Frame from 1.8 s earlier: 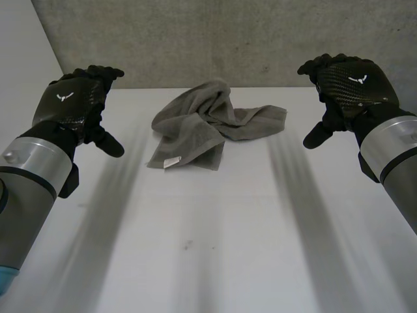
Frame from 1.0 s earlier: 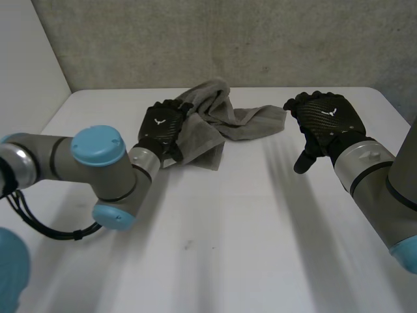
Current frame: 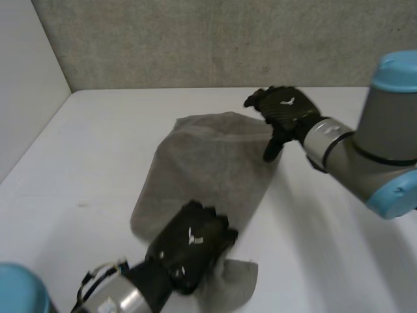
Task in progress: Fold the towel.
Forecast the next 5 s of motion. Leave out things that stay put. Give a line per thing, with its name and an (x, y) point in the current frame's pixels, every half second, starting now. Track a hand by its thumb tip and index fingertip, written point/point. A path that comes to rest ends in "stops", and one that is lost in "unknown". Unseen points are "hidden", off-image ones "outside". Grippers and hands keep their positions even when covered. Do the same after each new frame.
gray towel: (206, 189) (208, 202) (208, 202) (211, 202) (215, 204) (220, 208) (226, 213) (231, 218) (219, 223) (210, 214) (215, 152)
left hand: (218, 260)/(235, 235) (146, 241)/(178, 186) (131, 236)/(144, 185) (128, 234)/(131, 179) (140, 246)/(144, 197) (146, 241)/(152, 205) (147, 219)/(153, 195) (149, 198)/(154, 185) (151, 173)/(161, 157) (150, 142)/(164, 124) (137, 85)/(148, 68)
right hand: (268, 158)/(246, 104) (246, 188)/(222, 138) (249, 212)/(228, 181) (253, 200)/(235, 179) (256, 188)/(240, 170) (253, 209)/(238, 193) (248, 242)/(232, 228) (242, 276)/(227, 263) (249, 212)/(231, 183) (255, 146)/(236, 108) (257, 74)/(244, 49)

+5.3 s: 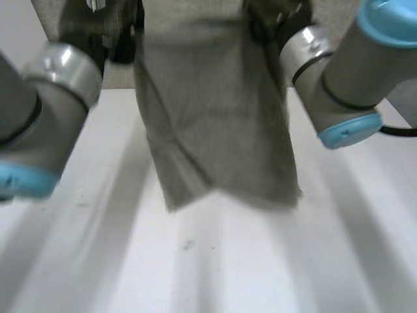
gray towel: (218, 114) (222, 127) (227, 172) (226, 173) (226, 174) (226, 175) (226, 168) (227, 161) (240, 194) (206, 89) (211, 157)
left hand: (129, 51)/(139, 34) (169, 130)/(178, 114) (164, 213)/(177, 188) (145, 210)/(159, 185) (139, 192)/(148, 183) (127, 178)/(135, 170) (122, 170)/(129, 160) (112, 160)/(119, 147) (111, 194)/(123, 177) (96, 95)/(105, 77) (119, 187)/(124, 176)
right hand: (259, 31)/(248, 14) (268, 127)/(258, 109) (276, 205)/(265, 189) (289, 205)/(278, 184) (306, 209)/(292, 176) (322, 212)/(311, 171) (324, 189)/(317, 161) (352, 138)/(344, 125) (350, 204)/(337, 190) (347, 86)/(338, 68) (328, 173)/(318, 160)

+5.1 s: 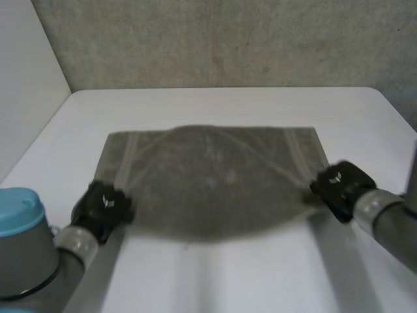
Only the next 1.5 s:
gray towel: (214, 179) (223, 197) (216, 187) (216, 187)
left hand: (125, 215)/(130, 205) (124, 175)/(133, 160) (132, 154)/(142, 137) (123, 164)/(137, 104)
right hand: (324, 200)/(313, 189) (331, 182)/(320, 168) (305, 149)/(296, 130) (343, 182)/(326, 140)

